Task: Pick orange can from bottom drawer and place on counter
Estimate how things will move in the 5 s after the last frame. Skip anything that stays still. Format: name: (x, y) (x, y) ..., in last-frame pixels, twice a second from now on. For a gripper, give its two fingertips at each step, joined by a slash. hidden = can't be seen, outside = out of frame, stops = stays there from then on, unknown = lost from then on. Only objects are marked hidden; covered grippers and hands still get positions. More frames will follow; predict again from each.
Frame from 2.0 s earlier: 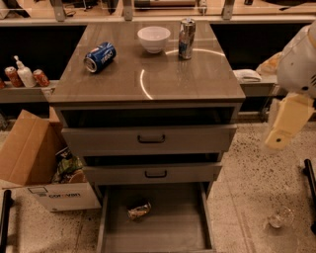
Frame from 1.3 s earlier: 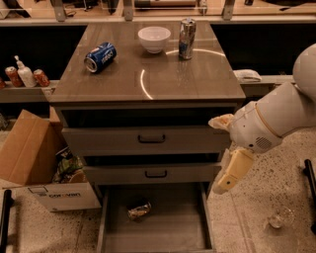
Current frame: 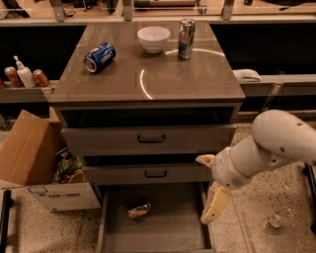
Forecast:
robot gripper: (196, 159)/(203, 222) (191, 169)/(200, 229) (186, 178)/(196, 235) (178, 190)/(190, 241) (175, 194)/(189, 243) (175, 197)/(190, 243) (176, 200)/(192, 244) (175, 199)/(191, 243) (169, 197)/(186, 240) (162, 195)/(179, 236) (154, 192)/(171, 232)

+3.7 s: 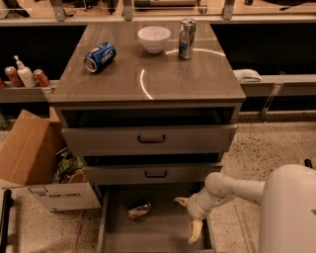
robot gripper: (174, 199)/(191, 243) (167, 197)/(183, 239) (159, 194)/(176, 235) (153, 193)/(169, 232) (148, 195)/(164, 234) (143, 195)/(160, 233) (141, 197)/(156, 235) (139, 196)/(150, 235) (139, 195)/(147, 234) (138, 194)/(145, 233) (136, 198)/(141, 228)

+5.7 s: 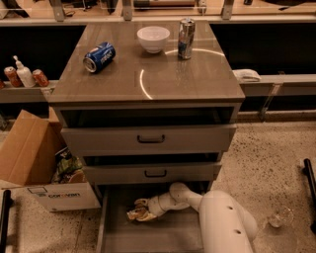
orange can: (137, 213) (137, 216) (137, 216) (154, 201) (165, 192) (169, 200) (174, 209) (180, 201) (181, 198) (180, 197) (178, 195)
robot gripper: (134, 203)/(136, 219) (134, 207)/(137, 221) (135, 210)/(138, 221) (152, 193)/(154, 205) (164, 184)/(166, 197) (168, 192)/(170, 205) (173, 201)/(175, 214) (179, 195)/(181, 208) (179, 191)/(181, 204) (178, 191)/(181, 204) (176, 189)/(179, 203)

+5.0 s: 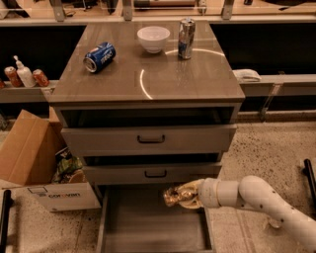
orange can: (178, 195) (177, 188) (178, 184) (184, 162) (188, 148) (189, 135) (186, 116) (180, 95) (177, 78) (172, 67) (171, 62)
robot gripper: (176, 189)/(179, 203) (175, 182)/(178, 197) (176, 177)/(179, 193) (186, 156)/(186, 173) (192, 142)/(191, 160) (194, 129)/(192, 147) (189, 109)/(188, 127) (183, 86)/(183, 107) (179, 69)/(182, 91) (174, 58)/(177, 80) (172, 53)/(171, 72)

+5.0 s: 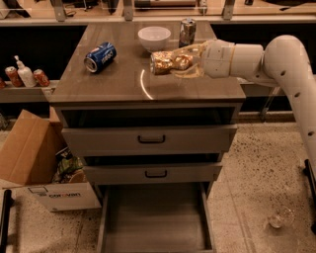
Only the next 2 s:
orange can: (171, 62) (172, 60) (175, 66) (179, 64) (178, 66)
robot gripper: (172, 53)/(171, 72) (173, 50)/(172, 68) (170, 42)/(167, 73) (182, 25)/(177, 86) (191, 16)/(183, 88)

